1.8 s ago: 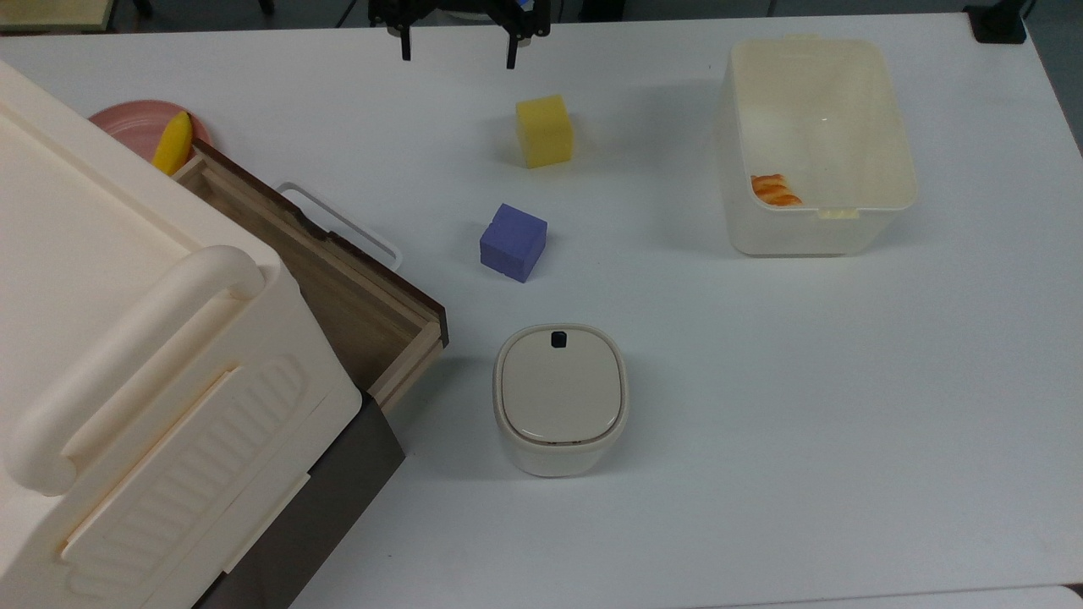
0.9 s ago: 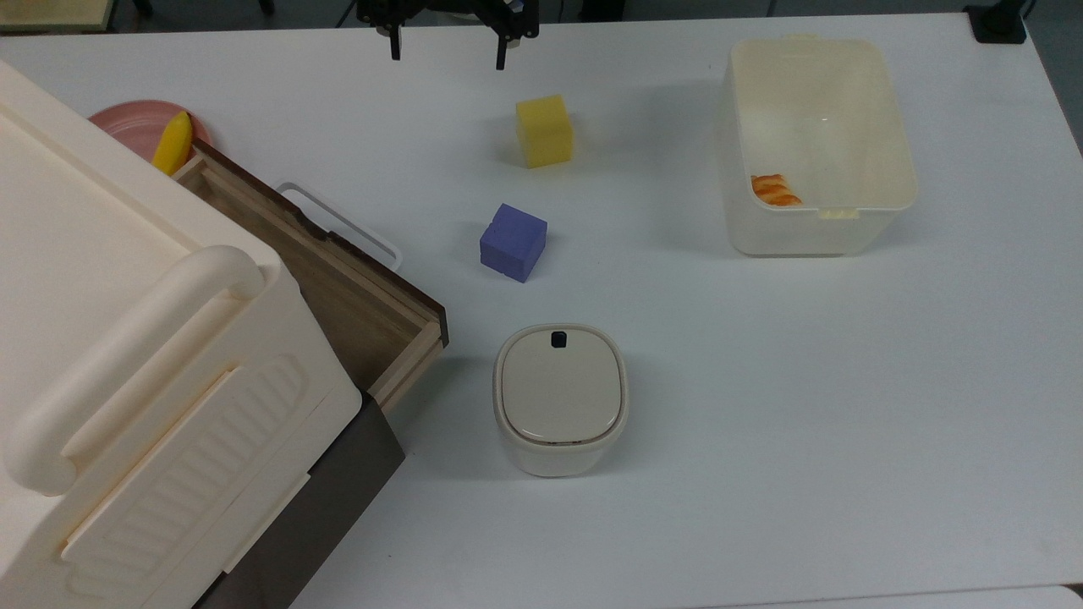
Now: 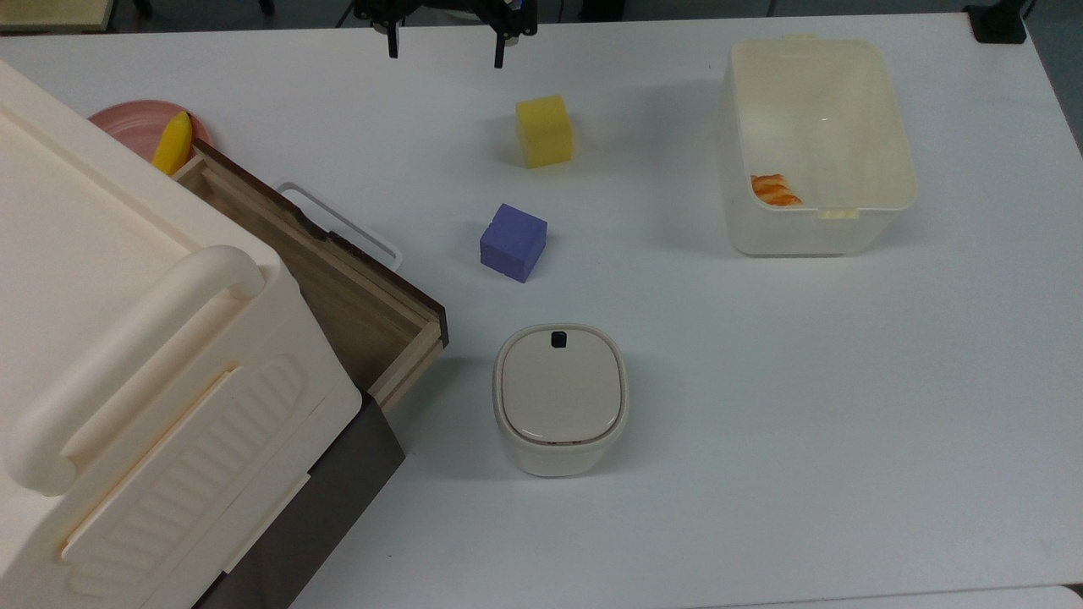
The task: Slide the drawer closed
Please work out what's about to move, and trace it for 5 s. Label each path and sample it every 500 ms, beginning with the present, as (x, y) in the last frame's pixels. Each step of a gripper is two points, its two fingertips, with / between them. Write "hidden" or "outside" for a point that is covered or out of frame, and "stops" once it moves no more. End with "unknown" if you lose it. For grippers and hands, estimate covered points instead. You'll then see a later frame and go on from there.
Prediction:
gripper: (400, 51)/(495, 60) (395, 50)/(490, 60) (385, 51)/(481, 61) (385, 58)/(479, 68) (404, 70)/(447, 73) (410, 78)/(411, 79) (367, 152)/(367, 153) (362, 175)/(363, 176) (383, 178)/(383, 179) (385, 196)/(386, 196) (378, 212)/(378, 213)

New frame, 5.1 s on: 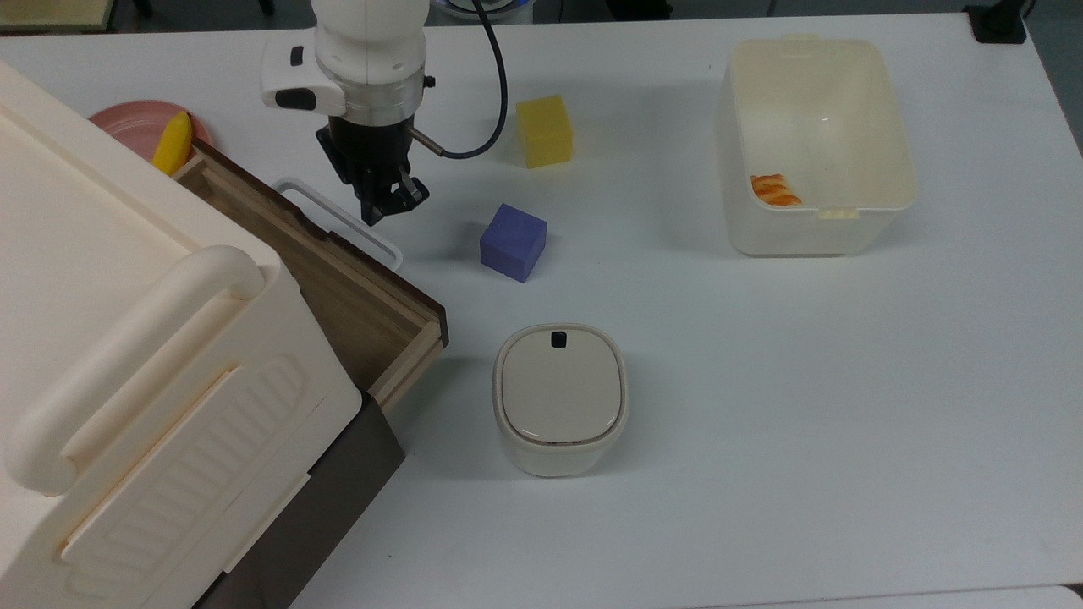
wooden drawer with white handle: (271, 294) (254, 307) (237, 324) (222, 339) (205, 355) (194, 366) (188, 372) hidden hidden hidden hidden
gripper: (375, 219)/(376, 220) (362, 234)/(362, 235) (332, 243)/(332, 243) (319, 252)/(320, 253) (294, 272)/(295, 273) (281, 283)/(282, 283) (276, 288)/(277, 289) (272, 290)/(273, 290) (259, 278)/(284, 300) (284, 236)/(343, 276) (412, 126)/(496, 155)

